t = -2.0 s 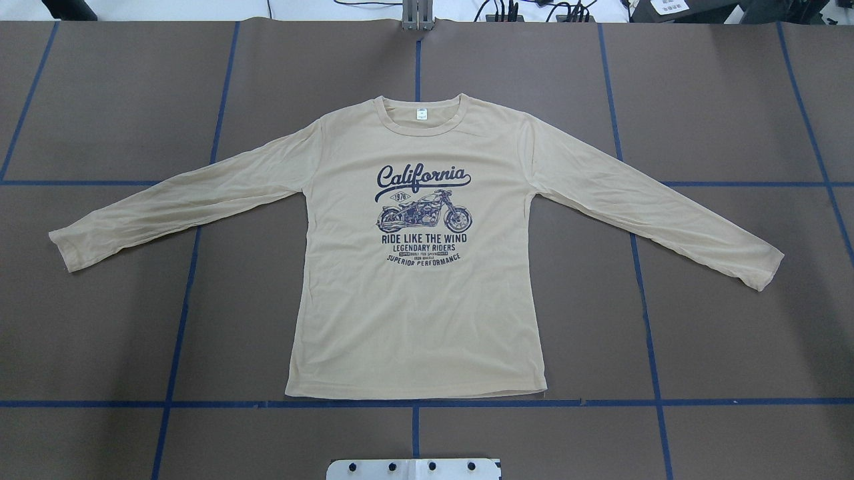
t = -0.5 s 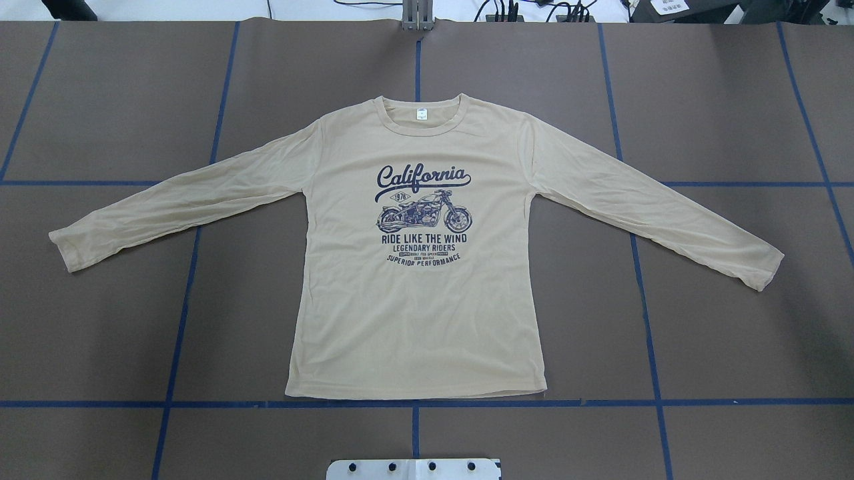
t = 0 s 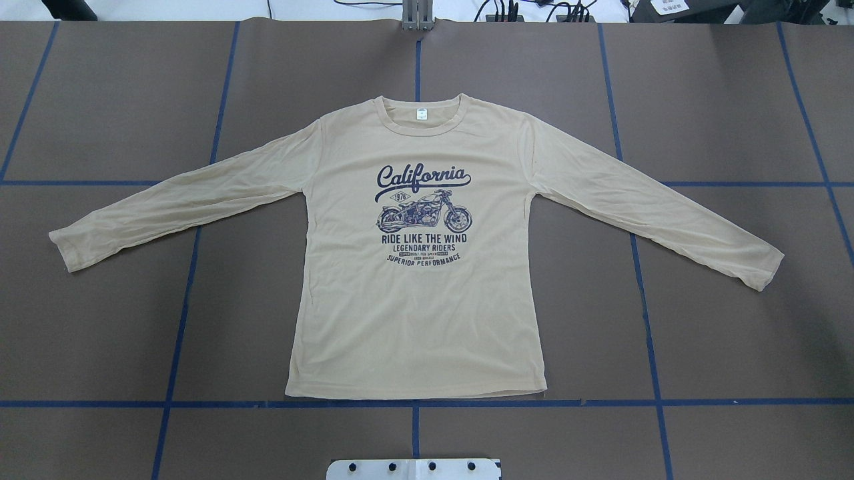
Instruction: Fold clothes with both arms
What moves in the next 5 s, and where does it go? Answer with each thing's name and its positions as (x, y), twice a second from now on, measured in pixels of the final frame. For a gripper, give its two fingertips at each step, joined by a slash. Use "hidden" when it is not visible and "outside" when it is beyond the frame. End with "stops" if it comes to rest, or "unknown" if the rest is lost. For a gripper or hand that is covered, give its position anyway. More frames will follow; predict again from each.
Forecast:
cream long-sleeve shirt: (416, 243) (416, 243) (416, 243) (416, 243) (416, 243) (416, 243) (416, 243) (416, 243) (415, 242) (410, 241) (399, 242)
robot's right gripper: outside (800, 177)/(848, 164) (774, 227)/(817, 216) (763, 244)/(797, 234) (757, 253)/(788, 243) (760, 258)/(788, 249) (764, 259)/(787, 252) (773, 255)/(773, 255) (759, 236)/(759, 236) (706, 173)/(706, 173) (551, 124)/(551, 124)

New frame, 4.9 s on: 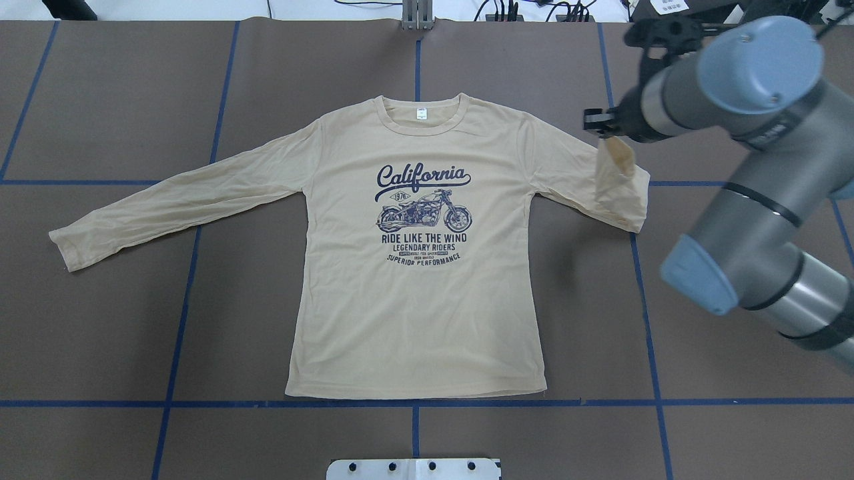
cream long-sleeve shirt: (402, 241) (389, 244) (383, 247) stops
robot's left gripper: outside outside outside outside outside outside outside outside/(36, 191) (19, 202)/(60, 216) (36, 222)/(67, 231) (48, 229)/(71, 236)
robot's right gripper: (590, 131)/(590, 131) (433, 105)/(433, 105) (319, 111)/(319, 111) (267, 114)/(291, 121) (225, 95)/(283, 112) (330, 111)/(390, 120) (523, 139)/(581, 132) (667, 163)/(719, 152) (735, 185)/(787, 174) stops

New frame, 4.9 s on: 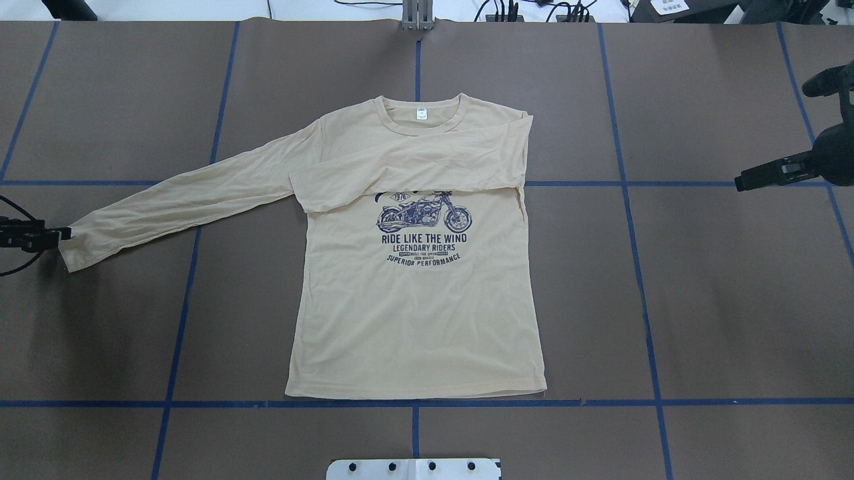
cream long-sleeve shirt: (382, 248) (382, 248) (383, 248) (388, 248) (397, 248) (406, 248) (409, 249) stops
robot's left gripper: (46, 228)/(70, 235) (56, 231)/(72, 237) (71, 231)/(71, 231) (106, 217)/(107, 217) (200, 150)/(200, 150) (351, 112)/(352, 112) (464, 118)/(464, 118) (499, 143)/(514, 136) (487, 153)/(536, 137) (383, 188)/(437, 183) (274, 259)/(327, 263)
robot's right gripper: (738, 185)/(790, 174) (738, 185)/(790, 173) (736, 184)/(789, 173) (735, 183)/(788, 173) (735, 183)/(787, 172) (734, 182)/(786, 171) (733, 182)/(785, 171) (730, 179)/(782, 169) (708, 164)/(759, 155) (619, 174)/(671, 174) (549, 267)/(605, 269)

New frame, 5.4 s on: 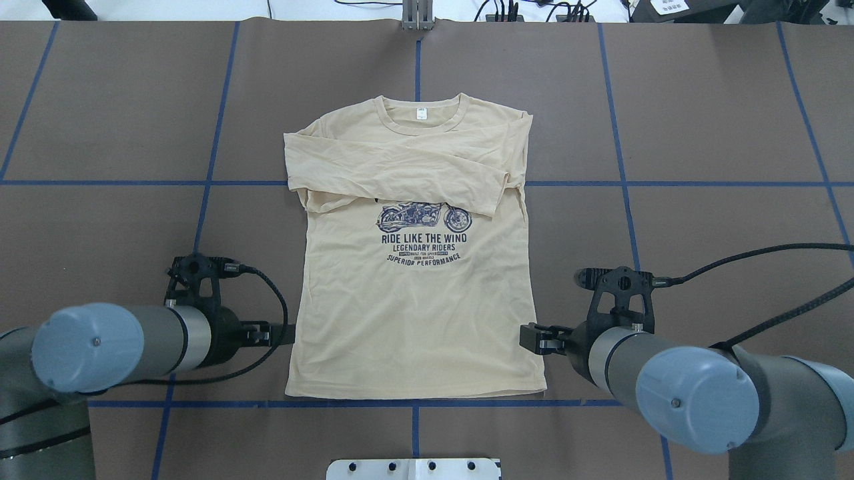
robot's left gripper: (243, 327)/(293, 329) (254, 378)/(300, 378) (278, 394)/(302, 393) (285, 395)/(305, 395) (295, 395)/(296, 395) stops
robot's right gripper: (533, 328)/(589, 331) (531, 344)/(587, 346) (530, 345)/(586, 347) (528, 345)/(585, 347) (527, 346)/(584, 348) (515, 350)/(570, 352) (513, 370)/(563, 370) (526, 376)/(556, 376) (532, 376)/(546, 376) (535, 376)/(547, 376) (537, 380)/(538, 380)

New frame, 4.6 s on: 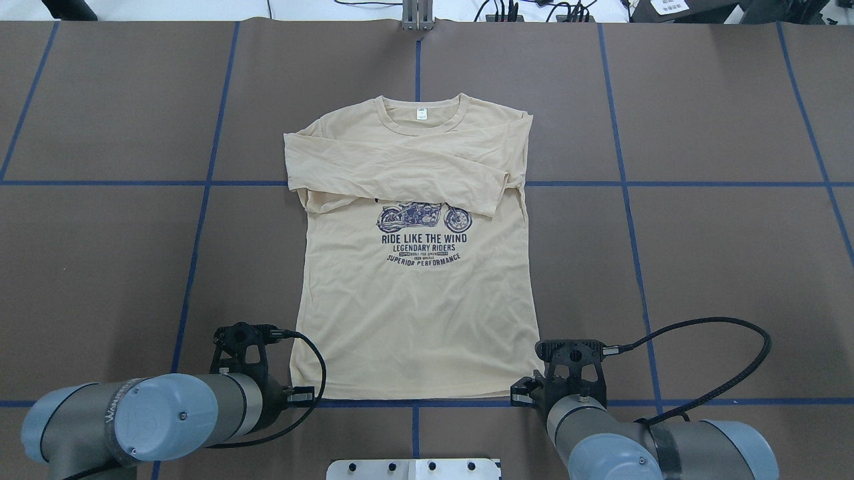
cream long-sleeve shirt: (415, 251) (415, 254) (415, 272) (416, 307) (416, 328) (413, 296) (412, 280) (411, 274) stops
robot's left gripper: (296, 393)/(297, 393) (298, 392)/(299, 392) (295, 406)/(295, 406) outside (285, 442)/(286, 442) (298, 318)/(298, 318) (280, 250)/(281, 250) (284, 225)/(284, 225) (285, 220)/(285, 220) (271, 214)/(303, 215) (256, 277)/(305, 277)
robot's right gripper: (534, 377)/(546, 377) (535, 379)/(536, 379) (547, 380)/(548, 380) (580, 462)/(582, 462) (552, 395)/(553, 395) (519, 269)/(520, 269) (523, 212)/(524, 212) (522, 206)/(523, 206) (518, 208)/(518, 208) (505, 193)/(535, 193) (519, 195)/(569, 192)

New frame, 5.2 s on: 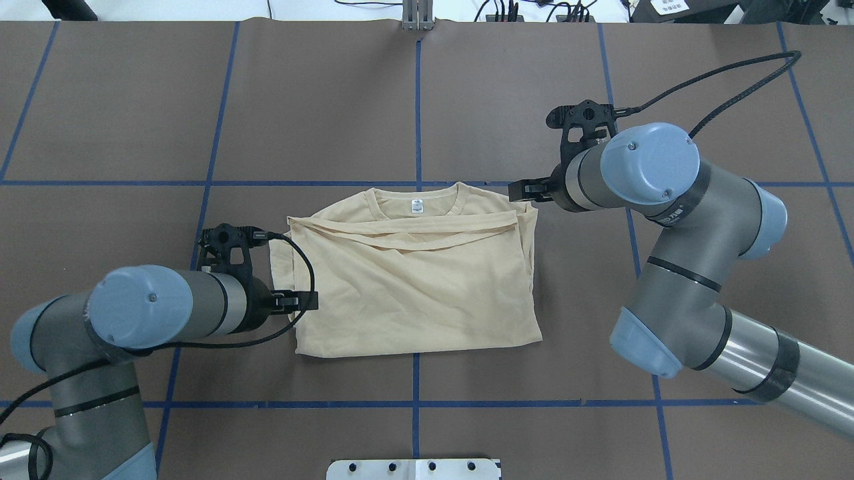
cream long-sleeve shirt: (411, 273) (411, 273) (411, 273) (411, 273) (404, 268) (347, 234) (314, 194) (307, 184) stops
robot's left gripper: (264, 301)/(312, 300) (286, 330)/(315, 328) (292, 339)/(315, 338) (303, 341)/(304, 341) (283, 303)/(284, 303) (230, 161)/(231, 161) (256, 71)/(257, 71) (205, 72)/(246, 85) (175, 93)/(222, 108) (171, 98)/(217, 113) (171, 99)/(217, 114)
robot's right gripper: (520, 196)/(571, 193) (521, 196)/(572, 193) (522, 196)/(573, 193) (523, 196)/(574, 193) (524, 197)/(575, 194) (522, 197)/(573, 194) (519, 197)/(570, 194) (480, 186)/(530, 188) (391, 190)/(440, 201) (373, 219)/(400, 225) (383, 225)/(394, 227)

